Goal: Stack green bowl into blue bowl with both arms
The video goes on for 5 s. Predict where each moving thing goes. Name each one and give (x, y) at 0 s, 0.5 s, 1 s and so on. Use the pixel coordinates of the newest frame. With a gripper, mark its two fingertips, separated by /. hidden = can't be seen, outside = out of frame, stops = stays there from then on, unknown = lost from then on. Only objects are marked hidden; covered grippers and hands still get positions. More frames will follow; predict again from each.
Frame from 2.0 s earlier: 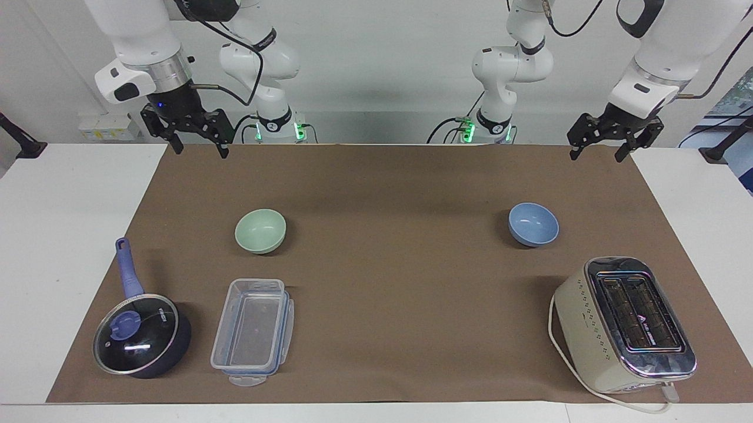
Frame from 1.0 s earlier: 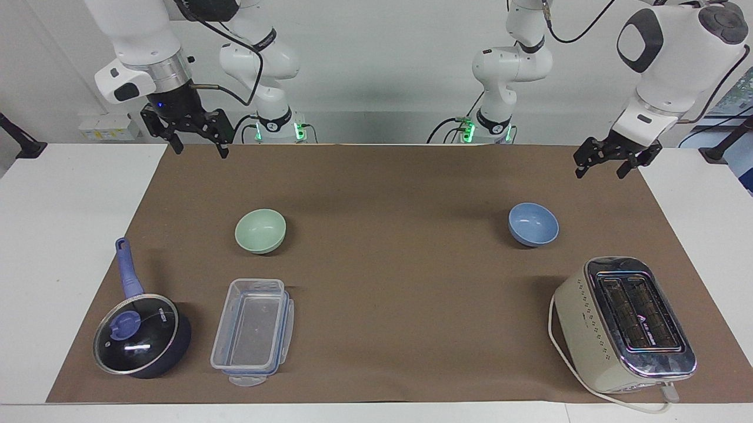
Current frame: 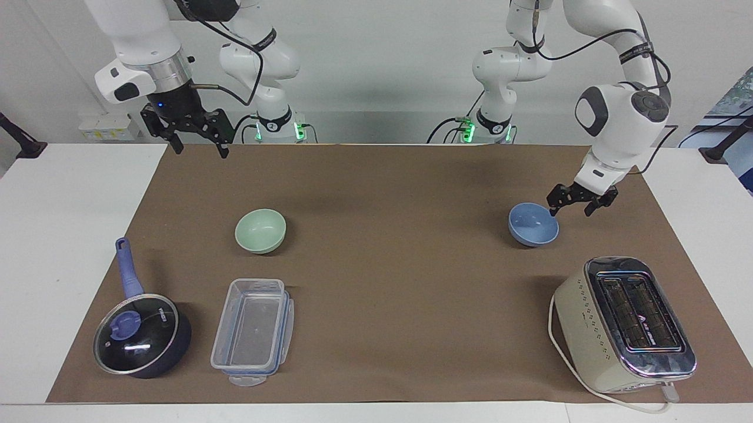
blue bowl: (533, 224) (533, 224) (533, 225) (535, 223) (548, 199) (538, 190) (487, 193) (420, 199) (396, 201) stops
robot's left gripper: (556, 214)/(589, 214) (542, 227)/(572, 226) (550, 231)/(557, 231) (558, 228)/(560, 228) (575, 199)/(577, 199) (564, 193)/(566, 193) (510, 200)/(512, 200) (436, 207)/(438, 207) (408, 207)/(411, 207) (409, 209)/(435, 212) (471, 217)/(503, 216)
robot's right gripper: (181, 150)/(223, 154) (181, 150)/(223, 154) (181, 150)/(223, 154) (181, 150)/(223, 154) (181, 150)/(223, 154) (181, 150)/(223, 154) (181, 150)/(223, 154) (181, 150)/(223, 154) (182, 163)/(223, 167) (201, 190)/(238, 194) (218, 214)/(250, 219)

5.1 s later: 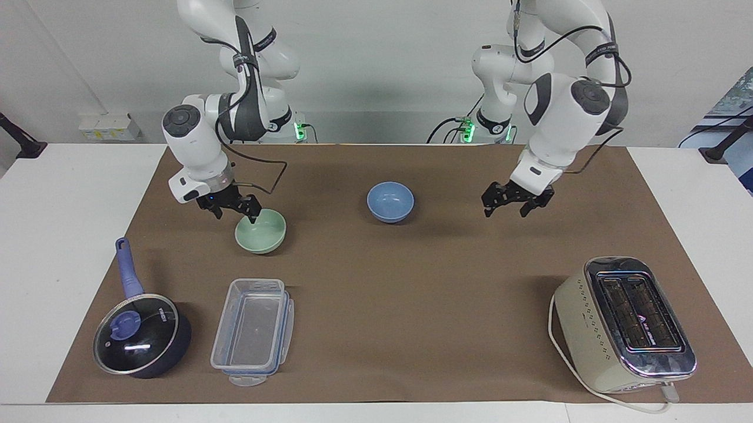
green bowl: (260, 231) (260, 231) (261, 232) (277, 227) (328, 204) (372, 191) (389, 191) (391, 196) stops
robot's left gripper: (493, 215)/(526, 215) (558, 191)/(597, 192) (581, 173)/(621, 174) stops
robot's right gripper: (221, 218)/(253, 222) (225, 232)/(254, 236) (235, 235)/(246, 237) (246, 227)/(248, 227) (303, 209)/(305, 209) (356, 194)/(358, 194) (365, 196)/(366, 196) (369, 201)/(372, 200) (364, 202)/(378, 199) (340, 196)/(372, 190) (269, 186)/(305, 187)

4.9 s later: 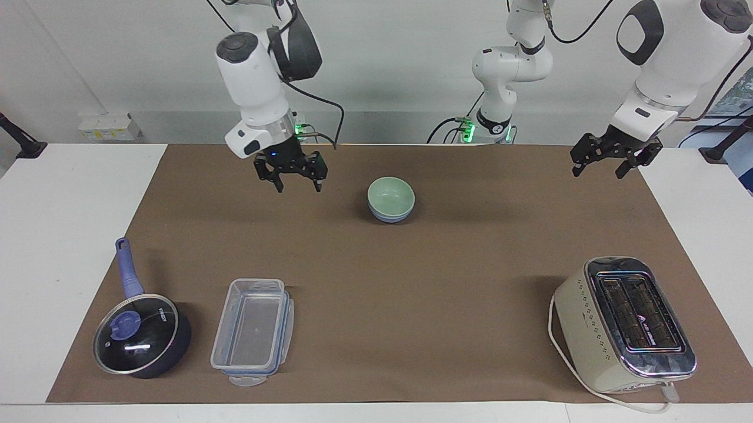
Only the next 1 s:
robot's right gripper: (282, 189)/(317, 189) (210, 158)/(250, 163) (198, 152)/(239, 158)

